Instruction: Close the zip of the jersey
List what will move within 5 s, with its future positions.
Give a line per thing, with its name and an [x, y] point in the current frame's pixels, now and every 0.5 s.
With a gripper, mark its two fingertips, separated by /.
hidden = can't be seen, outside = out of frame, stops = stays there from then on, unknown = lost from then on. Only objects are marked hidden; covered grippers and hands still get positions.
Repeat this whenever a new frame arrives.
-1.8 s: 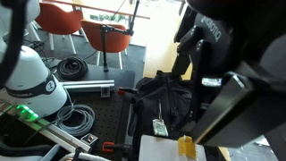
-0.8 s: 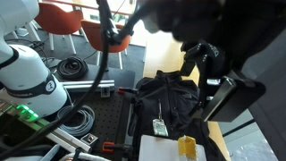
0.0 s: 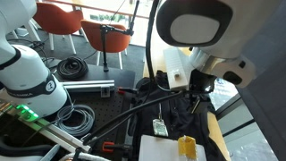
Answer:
gripper: [189, 111]/[183, 90] [181, 114]/[177, 96] [178, 122]/[175, 105] [178, 126]/[176, 109] [177, 129]/[175, 112] [175, 132]/[174, 115] [174, 134]/[172, 117] [173, 135]/[173, 126] [175, 130]/[175, 129] [174, 129]/[174, 128] [168, 121]/[168, 119]

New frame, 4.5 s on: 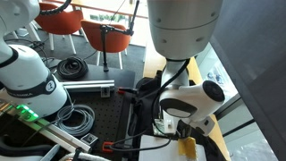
gripper: [175, 129]/[174, 128] [169, 121]/[168, 120] [170, 110]/[170, 109] [171, 97]/[170, 96] [167, 83]/[166, 82] [164, 78]/[164, 77] [163, 76]/[162, 75] [160, 72]/[160, 71] [158, 68]/[157, 67] [155, 64]/[154, 63] [155, 65]/[151, 59]

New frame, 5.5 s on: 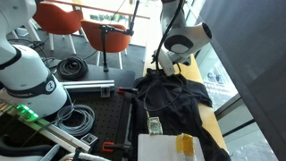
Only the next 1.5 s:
gripper: [159, 77]/[152, 65] [169, 94]/[158, 82] [189, 101]/[176, 86] [198, 96]/[183, 79]

